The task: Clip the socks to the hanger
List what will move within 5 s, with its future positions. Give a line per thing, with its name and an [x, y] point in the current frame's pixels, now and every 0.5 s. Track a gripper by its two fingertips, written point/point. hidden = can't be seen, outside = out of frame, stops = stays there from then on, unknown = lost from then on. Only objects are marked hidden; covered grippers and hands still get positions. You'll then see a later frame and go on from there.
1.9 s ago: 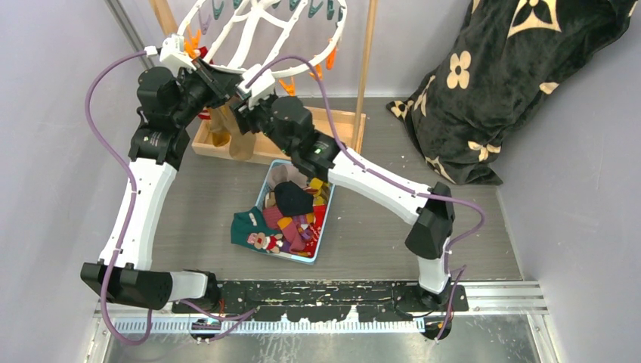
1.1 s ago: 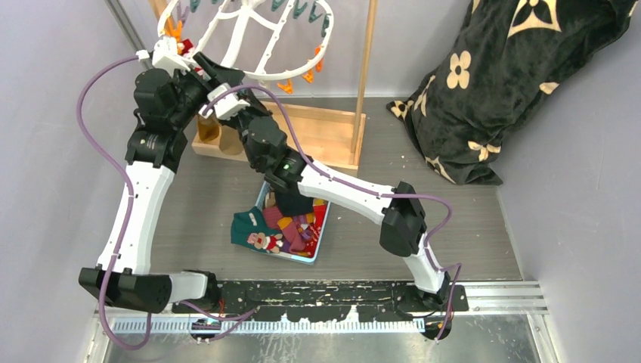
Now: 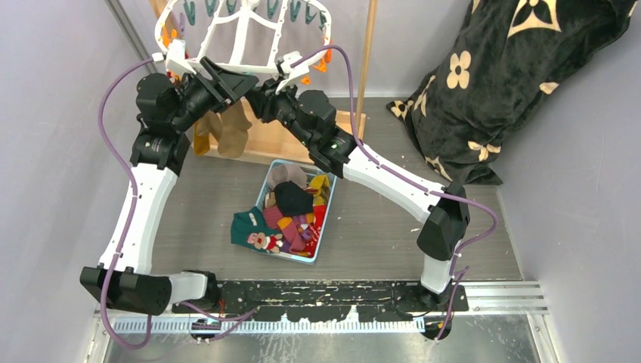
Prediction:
white round clip hanger: [243, 23] [244, 23] [249, 23] [260, 21] [253, 22] [255, 21] [251, 22] [249, 22] [250, 20] stops
brown socks: [229, 125] [232, 123] [236, 124] [239, 129] [233, 124] [233, 126] [230, 124] [226, 125] [236, 123] [247, 130] [251, 129]
robot's left gripper: [246, 85]/[256, 77] [251, 78]/[255, 74] [249, 77]/[254, 73] [249, 77]/[251, 76] [247, 78]/[249, 77] [243, 78]/[245, 76] [239, 78]/[241, 76] [234, 79]/[237, 78] [229, 83]/[246, 70] [234, 78]/[248, 67] [238, 79]/[248, 71]
robot's right gripper: [245, 92]/[250, 90] [244, 88]/[249, 86] [241, 96]/[257, 89] [292, 124]/[323, 109] [292, 164]/[315, 144] [245, 106]/[263, 91] [236, 100]/[253, 81] [234, 94]/[240, 86] [240, 91]/[240, 91] [267, 75]/[267, 75] [269, 91]/[286, 83]

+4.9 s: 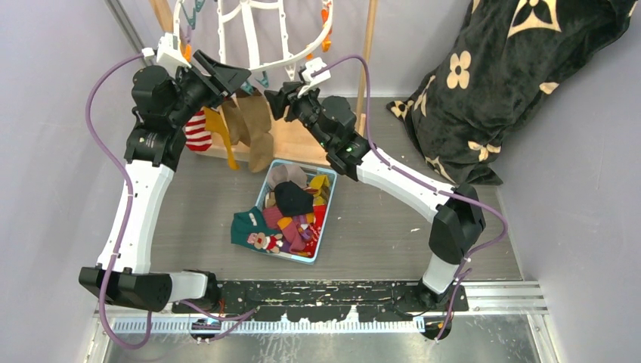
robot's left gripper: [238, 79]/[248, 70] [239, 78]/[247, 72] [239, 78]/[247, 72] [238, 78]/[246, 71] [237, 78]/[246, 71] [238, 79]/[246, 73] [249, 77]/[255, 71] stops
robot's right gripper: [267, 90]/[284, 82] [266, 97]/[280, 86] [248, 90]/[262, 81] [252, 80]/[263, 76] [253, 86]/[262, 82] [256, 83]/[266, 79] [253, 85]/[262, 81] [248, 86]/[257, 82] [245, 87]/[254, 83] [246, 98]/[261, 90] [272, 88]/[280, 85]

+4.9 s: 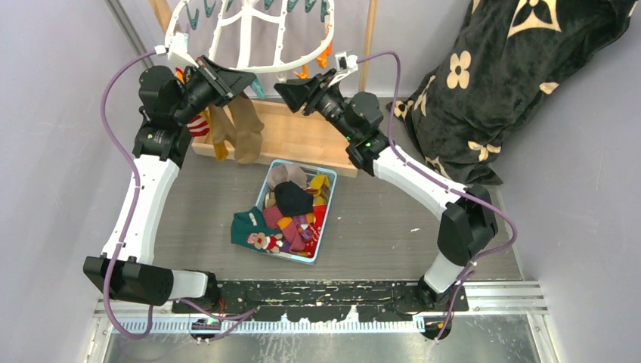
robot's right gripper: [274, 86]/[284, 82] [256, 99]/[258, 100] [253, 109]/[265, 104] [243, 114]/[257, 103] [240, 103]/[244, 100] [246, 98]/[246, 98] [284, 73]/[284, 73] [278, 83]/[289, 79] [268, 98]/[278, 93] [274, 87]/[282, 83] [266, 84]/[271, 78]

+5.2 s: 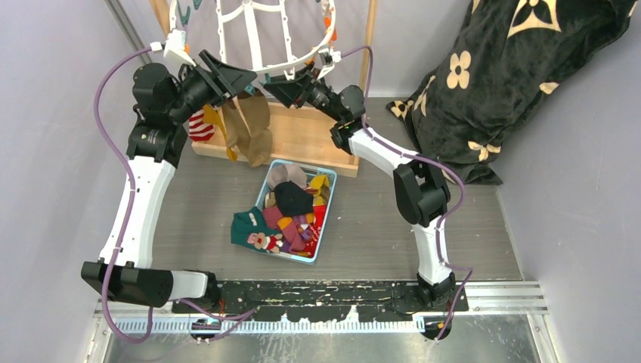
brown socks: [250, 128] [251, 128] [249, 128] [248, 128] [248, 128] [248, 128] [246, 128] [243, 128] [240, 128] [237, 129] [234, 129]
robot's left gripper: [246, 78]/[254, 72] [246, 77]/[254, 71] [244, 73]/[253, 67] [245, 75]/[254, 69] [245, 75]/[254, 69] [244, 74]/[253, 67] [244, 75]/[254, 68] [242, 79]/[254, 71] [235, 91]/[251, 84] [235, 86]/[249, 81] [235, 82]/[245, 78]
robot's right gripper: [263, 86]/[268, 80] [263, 99]/[269, 94] [269, 82]/[276, 74] [264, 85]/[271, 77] [260, 82]/[265, 74] [255, 88]/[258, 81] [258, 90]/[259, 87] [244, 93]/[247, 90] [238, 93]/[241, 90] [234, 93]/[238, 90] [232, 92]/[235, 89]

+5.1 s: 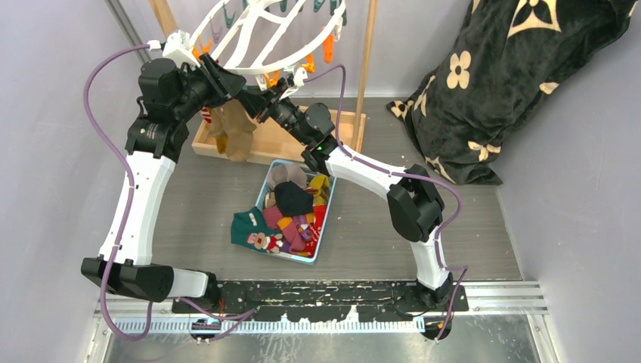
black sock: [292, 199] [292, 199] [292, 199] [292, 199] [292, 199] [292, 199] [292, 199] [292, 199] [290, 189] [282, 171] [269, 149]
robot's right gripper: [232, 92]/[236, 89] [221, 109]/[232, 98] [253, 135]/[271, 121] [287, 185]/[302, 174] [290, 201]/[297, 194] [290, 186]/[301, 176] [294, 197]/[303, 188] [291, 197]/[295, 193] [289, 188]/[289, 188] [284, 154]/[284, 153] [263, 130]/[264, 129]

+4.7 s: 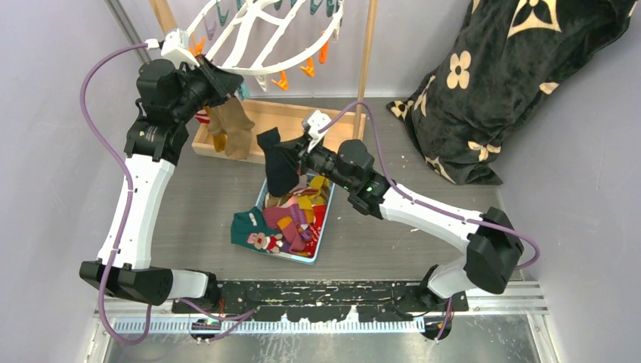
black sock: [277, 163] [262, 137] [258, 131] [254, 135] [255, 134] [260, 138] [259, 137] [259, 134] [262, 135] [260, 130] [259, 125]
robot's right gripper: [277, 144]/[277, 144] [258, 118]/[259, 118] [254, 111]/[255, 110] [248, 117]/[249, 117] [248, 114]/[248, 114] [253, 119]/[253, 118] [252, 113]/[252, 113] [252, 111]/[253, 111] [255, 114]/[256, 113] [253, 107]/[253, 106] [251, 101]/[251, 101]

